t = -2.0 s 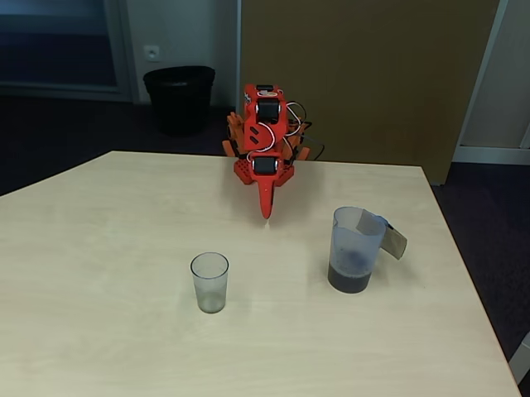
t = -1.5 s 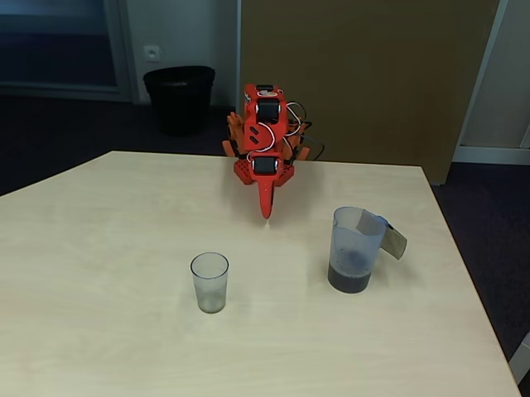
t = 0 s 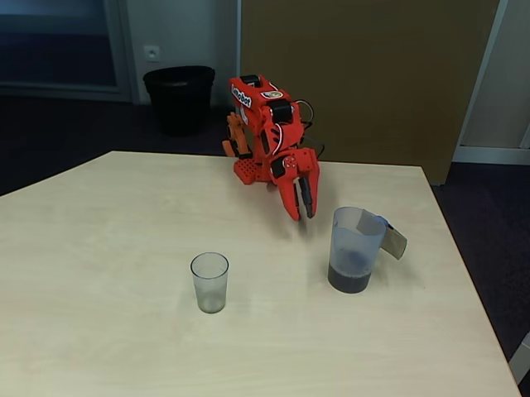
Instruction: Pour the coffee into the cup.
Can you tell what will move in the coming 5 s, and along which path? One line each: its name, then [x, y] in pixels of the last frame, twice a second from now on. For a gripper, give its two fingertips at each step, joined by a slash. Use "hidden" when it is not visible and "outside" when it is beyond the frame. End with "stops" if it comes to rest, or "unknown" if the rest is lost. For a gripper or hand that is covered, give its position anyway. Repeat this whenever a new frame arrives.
translucent blue pitcher with cardboard tab: [359, 247] [359, 247] [359, 247] [359, 247] [359, 247] [359, 247] [358, 248] [356, 250] [350, 256] [344, 260] [340, 263]
gripper: [311, 221]/[304, 223] [342, 213]/[339, 214] [366, 196]/[352, 204] [366, 212]/[352, 221] [375, 215]/[361, 223] [387, 222]/[373, 230] [396, 225]/[383, 233] [403, 231]/[390, 239] [399, 241]/[386, 248] [394, 248]/[381, 254] [389, 256]/[380, 259]

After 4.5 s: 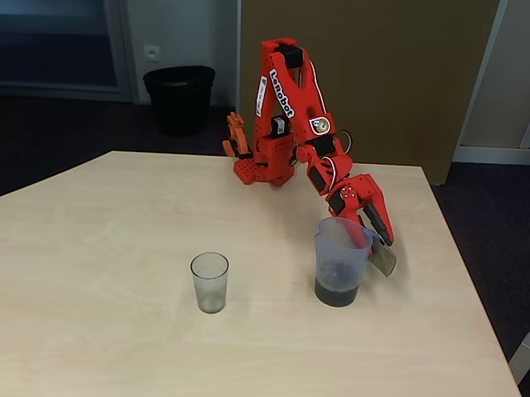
translucent blue pitcher with cardboard tab: [344, 260] [340, 263] [337, 266] [330, 266] [309, 259] [295, 254] [287, 257] [279, 258] [277, 258] [278, 259] [273, 259]
gripper: [394, 248]/[381, 254] [389, 256]/[380, 259] [385, 259]/[384, 260] [372, 262]/[371, 262] [356, 253]/[355, 253] [347, 247]/[346, 247] [336, 246]/[335, 246] [327, 251]/[326, 252] [319, 246]/[318, 247] [319, 244]/[318, 245] [309, 238]/[308, 239]

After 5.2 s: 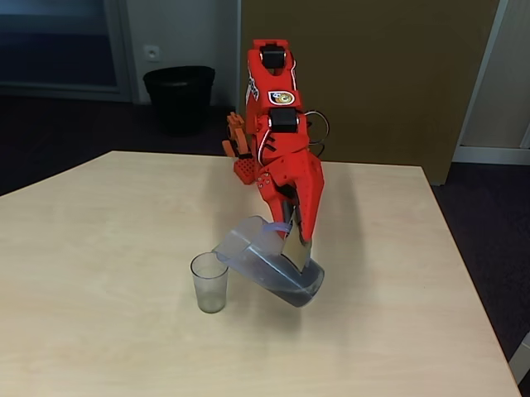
translucent blue pitcher with cardboard tab: [270, 258] [274, 261] [278, 263] [281, 261] [280, 258] [276, 256] [272, 255] [269, 253] [268, 251] [268, 255] [265, 262]
gripper: [305, 239]/[304, 239] [300, 243]/[299, 244] [294, 241]/[294, 241] [294, 236]/[294, 237] [293, 230]/[292, 231] [284, 229]/[284, 229] [276, 226]/[276, 226] [275, 225]/[275, 225] [268, 224]/[268, 225] [272, 222]/[272, 223] [291, 239]/[290, 240]

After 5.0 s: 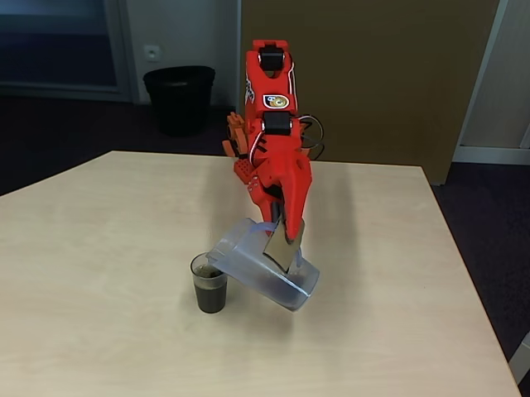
translucent blue pitcher with cardboard tab: [265, 262] [285, 263] [324, 262] [375, 265] [390, 274] [390, 282] [391, 290] [391, 295] [385, 295] [379, 295] [377, 296]
gripper: [291, 239]/[290, 240] [319, 257]/[318, 257] [378, 252]/[377, 252] [425, 254]/[425, 255] [426, 264]/[425, 264] [428, 280]/[428, 280] [429, 284]/[428, 284] [430, 285]/[424, 288] [424, 287]/[416, 291] [419, 286]/[410, 290] [415, 285]/[408, 288]

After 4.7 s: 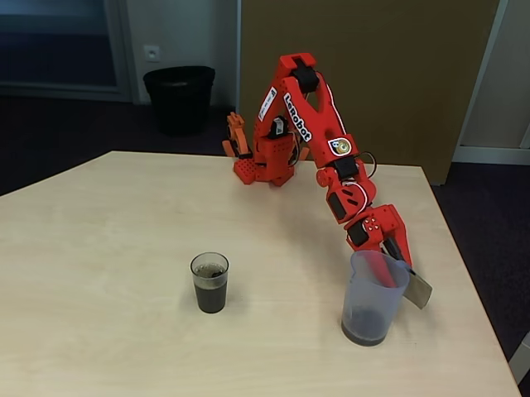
translucent blue pitcher with cardboard tab: [378, 295] [376, 296] [373, 299] [369, 301] stops
gripper: [415, 286]/[408, 290] [415, 283]/[408, 286] [409, 281]/[402, 284] [399, 274]/[391, 276] [398, 259]/[391, 262] [368, 221]/[368, 221] [300, 217]/[300, 217] [265, 227]/[265, 227] [257, 225]/[257, 225] [255, 219]/[255, 219] [255, 219]/[255, 219]

